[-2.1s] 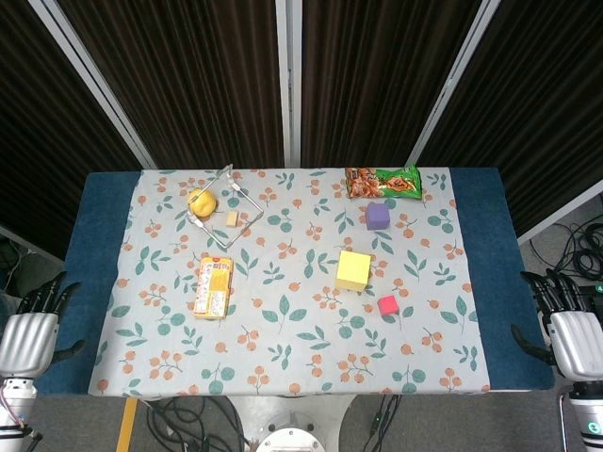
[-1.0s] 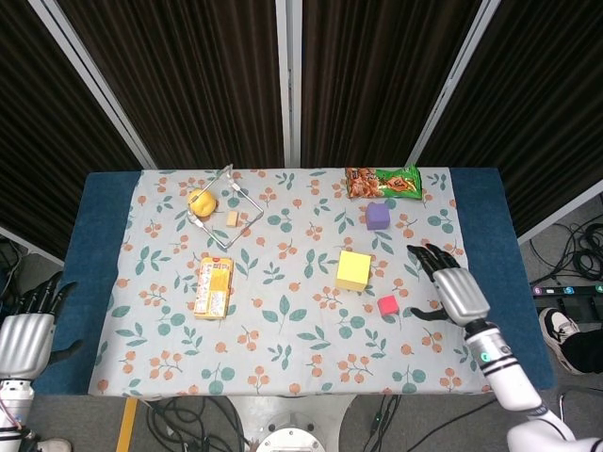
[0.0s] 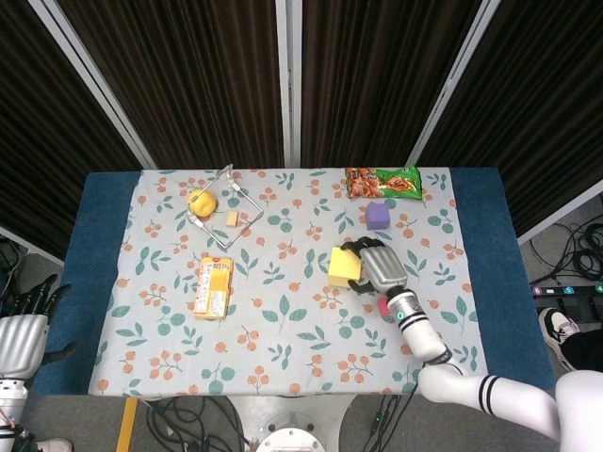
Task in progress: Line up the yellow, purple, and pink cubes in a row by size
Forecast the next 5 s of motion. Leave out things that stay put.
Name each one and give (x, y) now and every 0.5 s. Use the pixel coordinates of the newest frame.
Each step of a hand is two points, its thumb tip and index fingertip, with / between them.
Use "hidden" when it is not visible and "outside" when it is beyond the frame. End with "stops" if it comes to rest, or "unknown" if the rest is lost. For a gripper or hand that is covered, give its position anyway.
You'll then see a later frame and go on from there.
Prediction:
yellow cube: (345, 267) (302, 265) stops
purple cube: (378, 216) (378, 216) (378, 216) (378, 216) (378, 216) (378, 216) (370, 221) (349, 245) (348, 263) (337, 266) (332, 267)
left robot hand: (74, 344)/(70, 285) (70, 347)/(62, 288) (67, 347)/(59, 289) (66, 348)/(57, 290) (66, 347)/(58, 289) (62, 350)/(54, 292) (64, 350)/(56, 291) stops
right robot hand: (350, 282)/(342, 248) (309, 279)/(299, 245) (317, 287)/(304, 234) (374, 237)/(368, 185) (379, 231)/(372, 186) (377, 230)/(368, 196) (370, 233)/(363, 203) (353, 257)/(344, 228) (353, 275)/(344, 245) (341, 277)/(332, 244) (337, 280)/(327, 239)

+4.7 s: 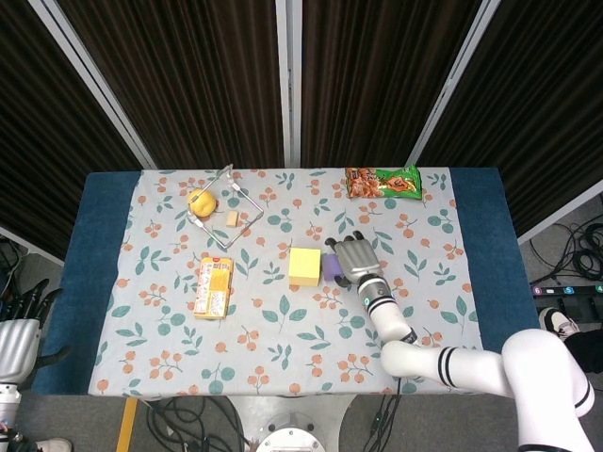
pink cube: hidden hidden hidden (387, 305) (387, 305) (387, 305) (383, 284) (361, 269) (351, 269) stops
right robot hand: (336, 278)/(327, 243) (338, 281)/(326, 236) (345, 284)/(332, 231) (378, 296)/(365, 250) (396, 315)/(383, 282) (391, 315)/(382, 292) (385, 293)/(378, 273) (360, 278)/(357, 258) (350, 278)/(347, 257) (348, 281)/(345, 259) (362, 275)/(358, 244)

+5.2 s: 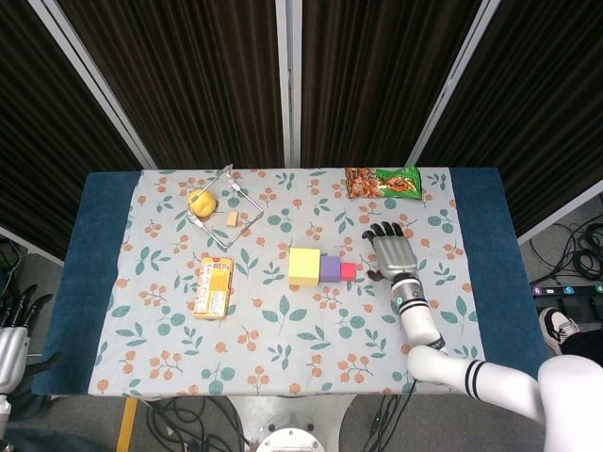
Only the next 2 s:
left robot hand: (60, 353)/(52, 295) (60, 352)/(52, 294) (59, 352)/(51, 294) (65, 349)/(58, 291) (72, 347)/(64, 288)
right robot hand: (368, 272)/(364, 236) (357, 272)/(351, 237) (352, 269)/(347, 234) (399, 269)/(398, 233) (448, 271)/(450, 235)

